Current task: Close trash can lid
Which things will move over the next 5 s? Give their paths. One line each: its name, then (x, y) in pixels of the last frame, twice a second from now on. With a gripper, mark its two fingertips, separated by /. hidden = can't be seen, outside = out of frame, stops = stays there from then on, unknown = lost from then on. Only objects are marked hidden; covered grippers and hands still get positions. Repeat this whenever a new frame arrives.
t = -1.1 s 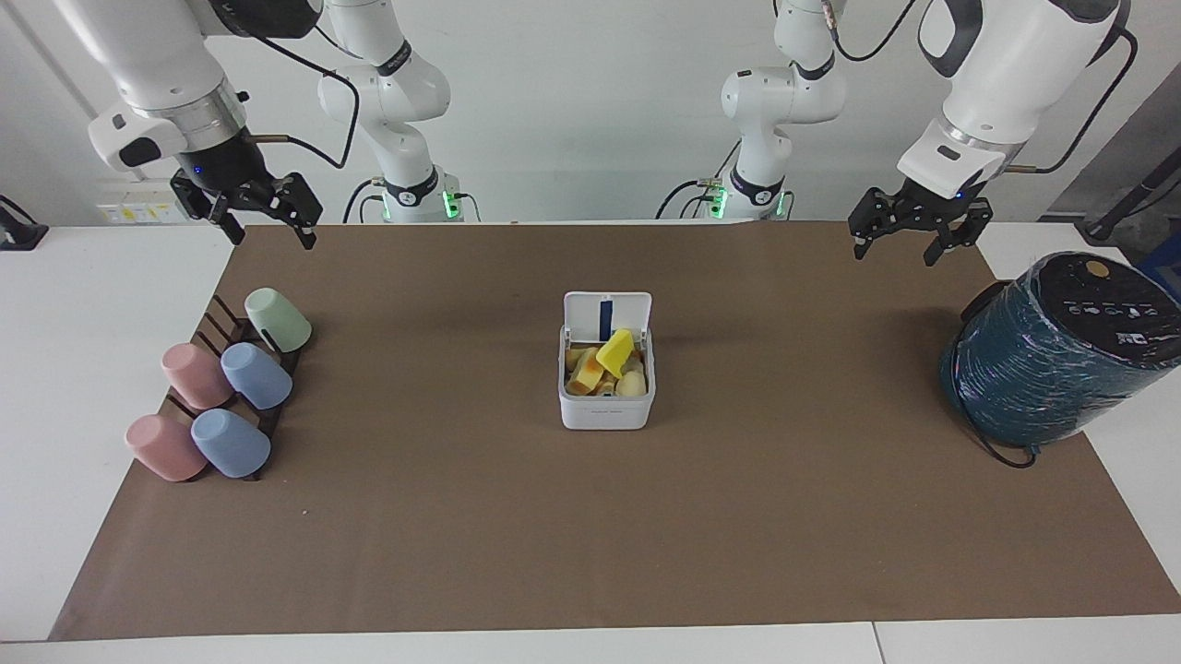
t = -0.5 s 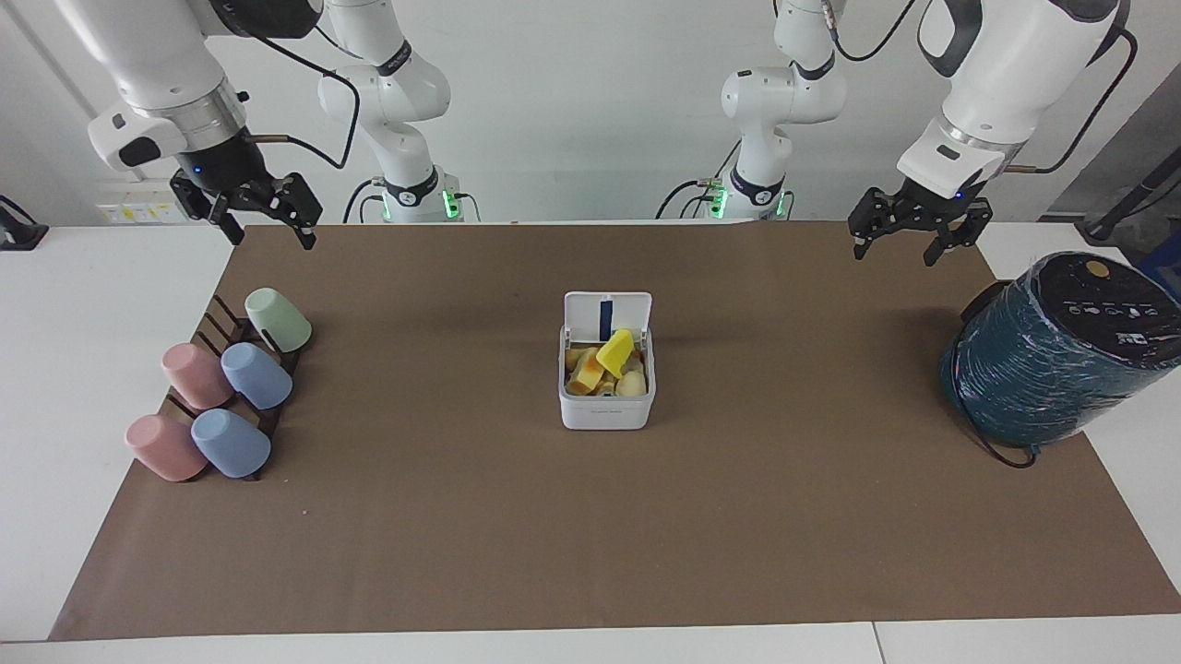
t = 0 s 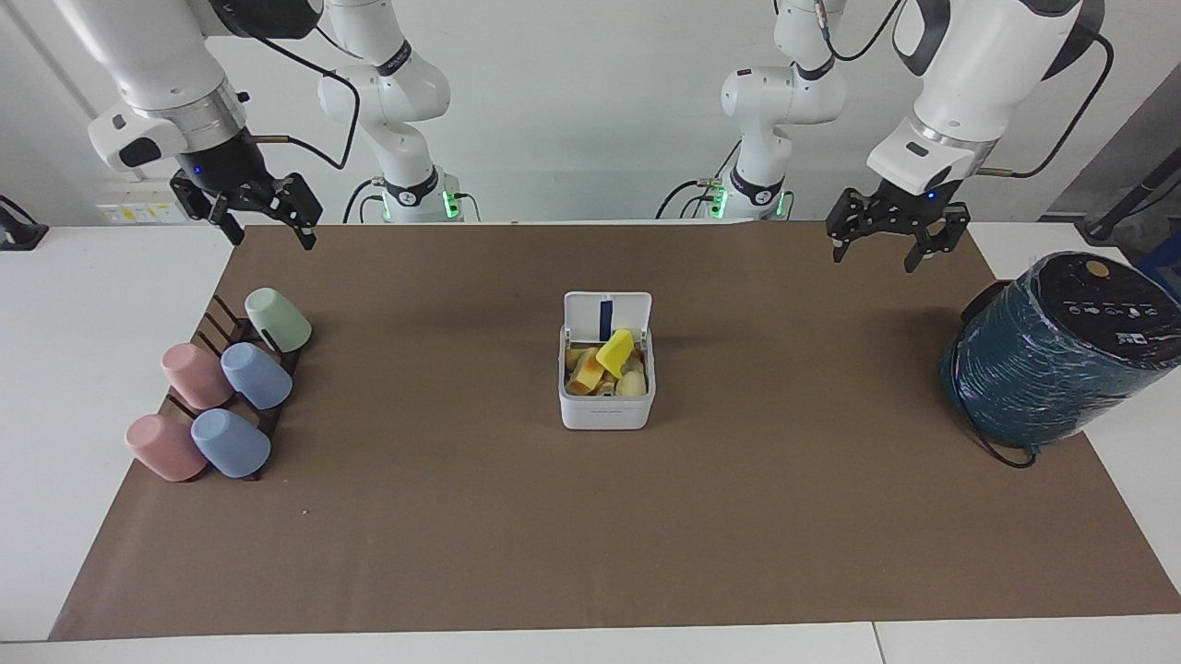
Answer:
white trash can lid: (607, 315) (607, 315) (607, 315) (607, 316) (607, 323) (605, 341) (605, 360) stops
robot's left gripper: (840, 258)/(907, 267) (763, 274)/(791, 280) (690, 259)/(691, 259) (628, 277)/(628, 277) (606, 318)/(607, 319) (610, 360)/(611, 360) (606, 375)/(607, 375) (643, 347)/(644, 347) (697, 323)/(731, 328) (813, 291)/(875, 302) (857, 256)/(919, 266)

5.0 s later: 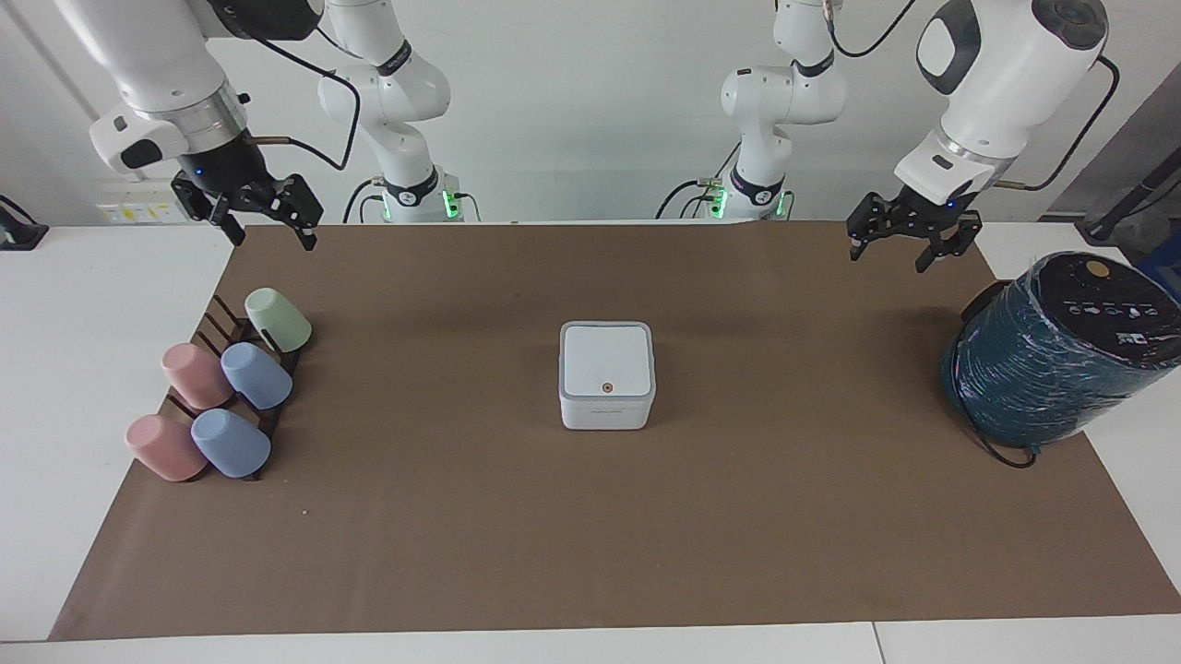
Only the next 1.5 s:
robot's left gripper: (857, 256)/(919, 266) (919, 254)/(980, 257) (960, 247)/(1025, 248) (933, 252)/(997, 252)

